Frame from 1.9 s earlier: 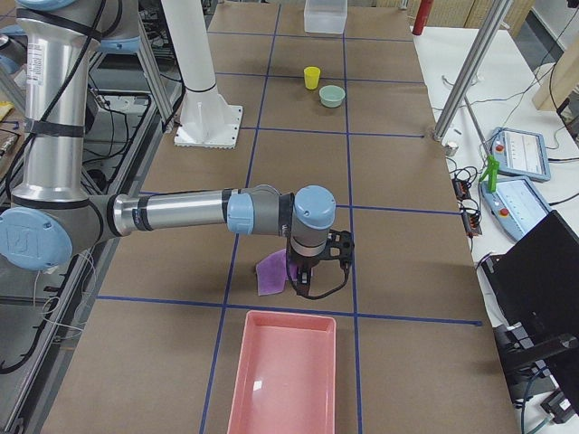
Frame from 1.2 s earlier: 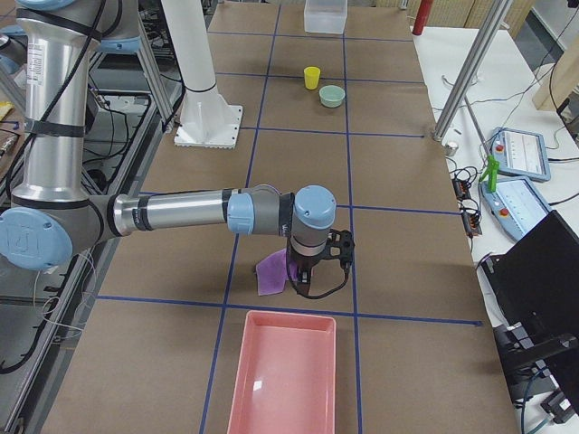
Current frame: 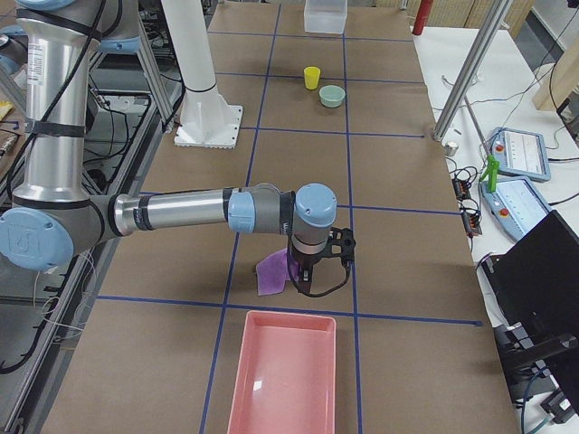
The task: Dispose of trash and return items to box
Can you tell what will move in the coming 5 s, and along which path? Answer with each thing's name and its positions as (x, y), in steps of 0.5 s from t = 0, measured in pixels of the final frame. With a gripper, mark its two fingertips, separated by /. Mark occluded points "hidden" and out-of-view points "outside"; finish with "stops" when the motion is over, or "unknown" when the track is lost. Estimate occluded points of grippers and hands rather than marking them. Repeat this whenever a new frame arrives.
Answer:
robot's left gripper: outside outside outside outside/(326, 5) (317, 17)/(320, 23) (312, 46)/(316, 53) (314, 66)/(319, 73) (312, 65)/(317, 73) (311, 67)/(315, 75) (308, 71)/(312, 79) (309, 77)/(309, 78)

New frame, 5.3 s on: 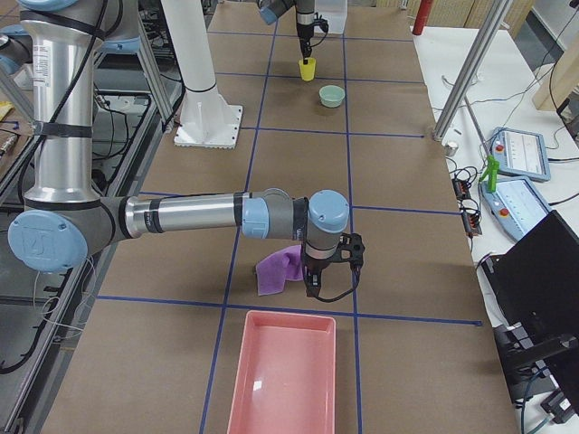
yellow cup: (308, 69) (318, 38) (328, 7) hidden hidden (324, 1) (323, 2) stops
robot's left gripper: (306, 67)/(306, 68) (312, 39)/(312, 39) (326, 4)/(326, 5) outside outside (322, 2)/(322, 2) (319, 4)/(319, 5) outside/(323, 4) outside outside (342, 14)/(350, 18)
robot's right gripper: (311, 262)/(311, 292) (312, 257)/(312, 288) (312, 254)/(312, 285) (313, 253)/(312, 284) stops

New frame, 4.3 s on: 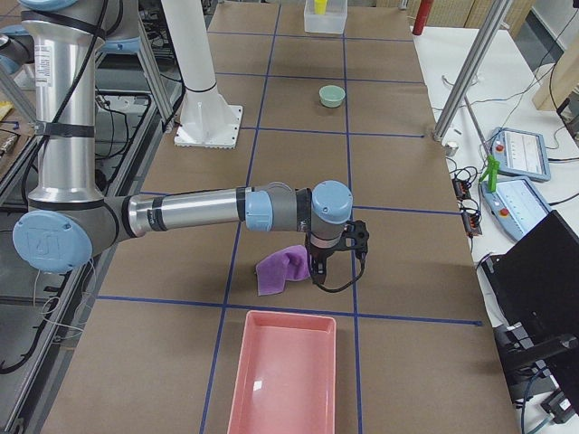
purple cloth: (281, 269) (281, 269) (281, 269) (281, 269) (281, 269) (283, 269) (286, 268) (298, 276) (311, 284) (312, 311) (305, 352)
robot's left gripper: outside (345, 2)/(351, 7) (338, 29)/(347, 33) (337, 31)/(346, 34) (337, 31)/(346, 34) (336, 30)/(345, 33) (331, 40)/(340, 44) (326, 50)/(334, 55) (325, 59)/(333, 65) (326, 64)/(333, 70) (325, 74)/(333, 79)
robot's right gripper: (316, 248)/(317, 279) (315, 249)/(316, 279) (304, 249)/(307, 277) (294, 249)/(301, 275) (289, 245)/(297, 269) (289, 252)/(296, 270) (304, 250)/(305, 251) (315, 239)/(315, 239) (318, 248)/(318, 248) (325, 300)/(325, 300) (317, 347)/(317, 348)

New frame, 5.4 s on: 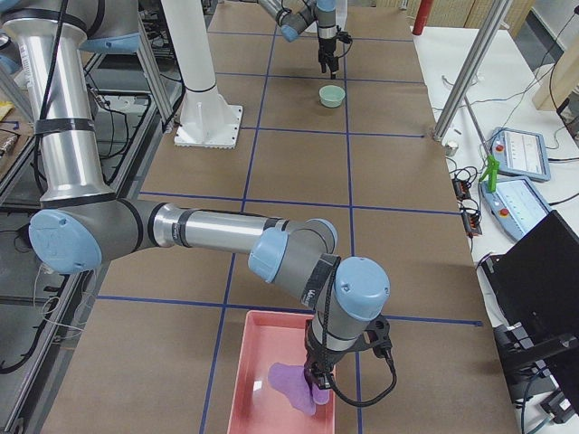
light green bowl: (332, 96) (332, 96) (332, 96) (332, 96) (331, 96) (332, 85) (334, 58) (333, 37) (332, 17) (332, 4) (330, 7)
robot's left gripper: (324, 78)/(332, 83) (324, 78)/(332, 83) (324, 80)/(332, 85) (321, 88)/(329, 95) (324, 95)/(326, 97) (326, 86)/(326, 86) (327, 54)/(327, 54) (330, 20)/(330, 20) outside/(330, 0) (325, 3)/(325, 3) (323, 7)/(323, 7)
robot's right gripper: (310, 369)/(310, 370) (307, 361)/(307, 363) (313, 324)/(322, 357) (323, 299)/(336, 335) (319, 292)/(332, 328) (311, 283)/(324, 318) (307, 274)/(320, 308) (309, 269)/(314, 303) (308, 266)/(312, 300) (308, 264)/(312, 298) (309, 261)/(313, 294)

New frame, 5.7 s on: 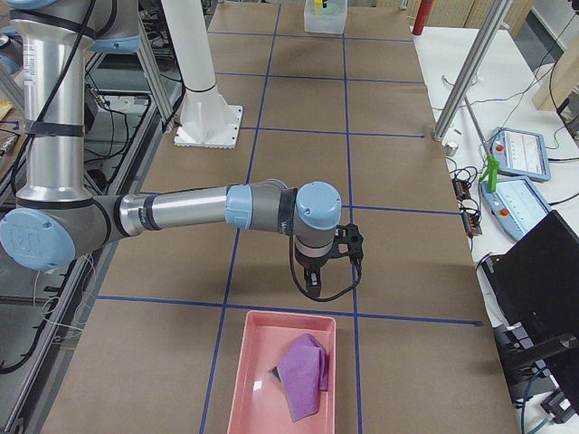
robot's left gripper: (324, 13)/(324, 14) (325, 17)/(326, 17) (329, 11)/(331, 15) (335, 7)/(335, 12) outside/(338, 5) outside outside outside outside stops
robot's right gripper: (308, 259)/(311, 292) (307, 259)/(311, 292) (307, 259)/(311, 292) (307, 261)/(310, 293) (306, 262)/(309, 295) (305, 265)/(307, 298) (304, 267)/(305, 300) (302, 272)/(302, 305) stops

